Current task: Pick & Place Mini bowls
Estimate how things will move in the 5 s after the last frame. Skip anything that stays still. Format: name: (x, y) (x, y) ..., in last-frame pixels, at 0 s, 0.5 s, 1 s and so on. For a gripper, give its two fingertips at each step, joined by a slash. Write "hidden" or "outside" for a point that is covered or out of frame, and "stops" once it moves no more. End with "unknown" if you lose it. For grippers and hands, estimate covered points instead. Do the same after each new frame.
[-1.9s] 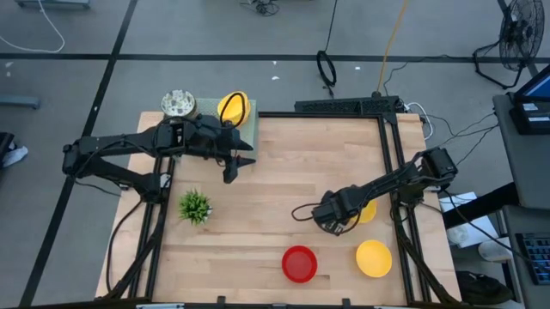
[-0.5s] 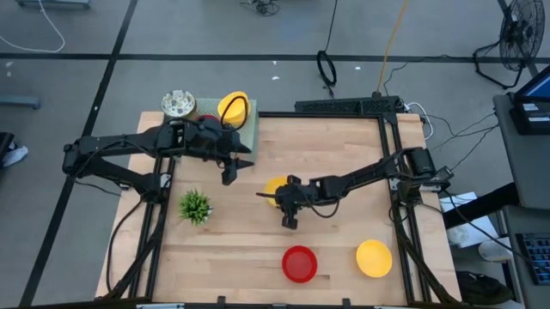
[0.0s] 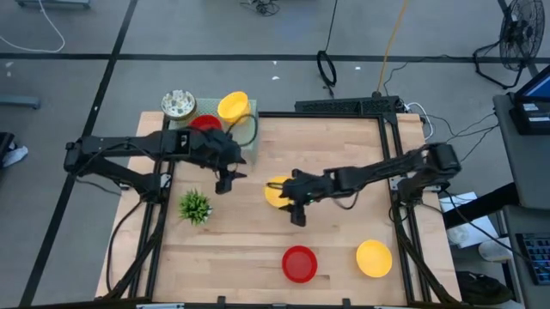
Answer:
yellow mini bowl: (280, 191) (280, 191) (279, 191) (279, 191) (275, 183) (252, 136) (236, 107) (230, 98) (229, 103) (230, 107) (230, 109)
robot's left gripper: (247, 164)/(247, 175) (262, 193)/(257, 205) (275, 202)/(270, 212) (275, 198)/(271, 208) (275, 200)/(275, 200) (267, 160)/(268, 160) (240, 110)/(240, 111) (241, 108)/(242, 109) (237, 113)/(239, 115) (236, 110)/(241, 117) (237, 101)/(244, 111)
robot's right gripper: (277, 208)/(277, 197) (301, 213)/(299, 201) (307, 215)/(305, 204) stops

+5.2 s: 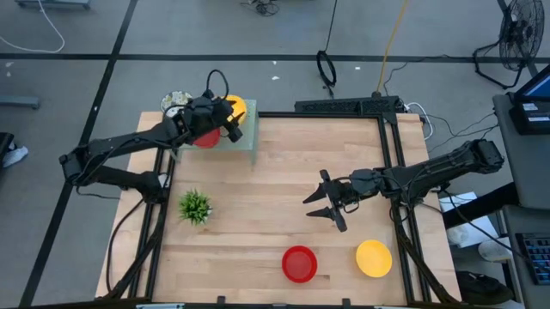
yellow mini bowl: (374, 258) (374, 258) (374, 258) (374, 258) (374, 258) (374, 258) (374, 258) (375, 258) (364, 238) (323, 206) (303, 188)
robot's left gripper: (237, 102)/(244, 112) (257, 148)/(258, 159) (259, 179)/(258, 191) (257, 191)/(255, 204) (255, 201)/(252, 214) (254, 198)/(252, 211) (253, 198)/(251, 211) (251, 199)/(249, 212) (251, 198)/(249, 211) stops
robot's right gripper: (306, 213)/(303, 203) (301, 221)/(298, 210) (305, 248)/(306, 240) (297, 275)/(293, 265) (286, 260)/(282, 247) (311, 239)/(315, 230) (342, 266)/(350, 261) (354, 260)/(363, 256) (349, 250)/(351, 248) (304, 221)/(304, 220) (292, 199)/(292, 198)

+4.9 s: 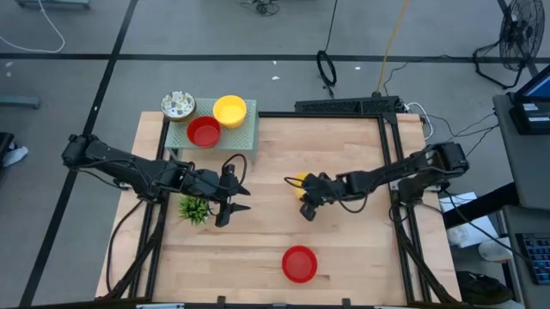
yellow mini bowl: (308, 187) (281, 191) (276, 200) (276, 199) (276, 198) (278, 196) (278, 195) (274, 190) (270, 185) (254, 154) (239, 123)
robot's left gripper: (251, 195)/(250, 208) (252, 194)/(251, 207) (251, 194)/(250, 207) (258, 199)/(256, 212) (268, 202)/(266, 214) (270, 201)/(269, 213) (269, 197)/(267, 209) (267, 197)/(265, 206) (269, 200)/(269, 201) (275, 165)/(275, 165) (242, 113)/(242, 114)
robot's right gripper: (297, 199)/(298, 198) (272, 205)/(273, 204) (271, 211)/(272, 206) (288, 221)/(284, 212) (314, 215)/(310, 204) (327, 205)/(325, 196) (335, 203)/(331, 193) (340, 202)/(336, 192) (341, 202)/(336, 192) (340, 203)/(337, 192) (343, 209)/(339, 198)

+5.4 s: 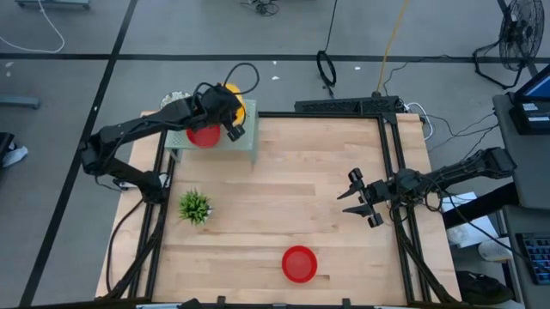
red mini bowl: (299, 264) (299, 264) (299, 264) (299, 264) (299, 264) (299, 264) (299, 264) (296, 254) (295, 239) (290, 216) (218, 126)
robot's left gripper: (236, 112)/(236, 112) (234, 115)/(236, 117) (230, 108)/(233, 113) (264, 172)/(263, 180) (274, 242)/(269, 249) (285, 257)/(280, 264) (290, 271)/(280, 282) (286, 254)/(281, 261) (288, 253)/(287, 254) (287, 235)/(287, 235) (229, 147)/(229, 147)

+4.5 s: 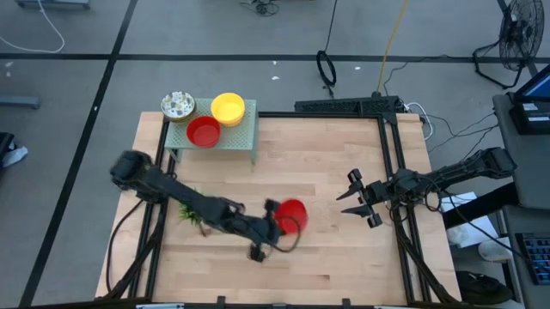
red mini bowl: (290, 216) (218, 126) (204, 122) (198, 121) (200, 125) (199, 128) stops
robot's left gripper: (287, 235)/(287, 235) (229, 147)/(229, 147) (204, 130)/(204, 130) (209, 133)/(210, 134) (211, 138)/(212, 139) (209, 137)/(210, 138) (210, 137)/(211, 138) (208, 137)/(214, 144) (201, 131)/(208, 138) (206, 138)/(211, 146) (176, 142)/(178, 147)

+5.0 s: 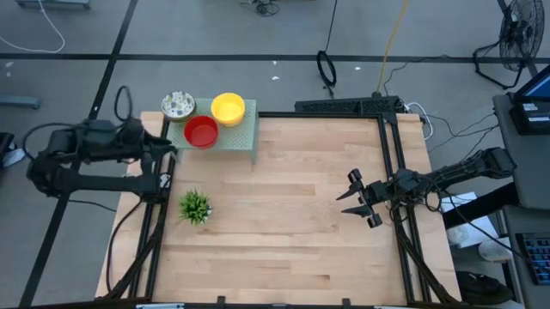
robot's left gripper: (176, 142)/(178, 147) (183, 143)/(184, 146) (206, 153)/(206, 158) (212, 172)/(211, 177) (217, 167)/(218, 171) (209, 151)/(212, 155) (217, 165)/(219, 170) stops
robot's right gripper: (342, 210)/(337, 199) (342, 210)/(337, 199) (342, 210)/(337, 199) (342, 210)/(337, 199) (342, 210)/(337, 199) (342, 210)/(337, 199) (343, 210)/(339, 199) (346, 210)/(342, 199) (353, 205)/(348, 194) (346, 192)/(344, 182) (343, 181)/(343, 172)

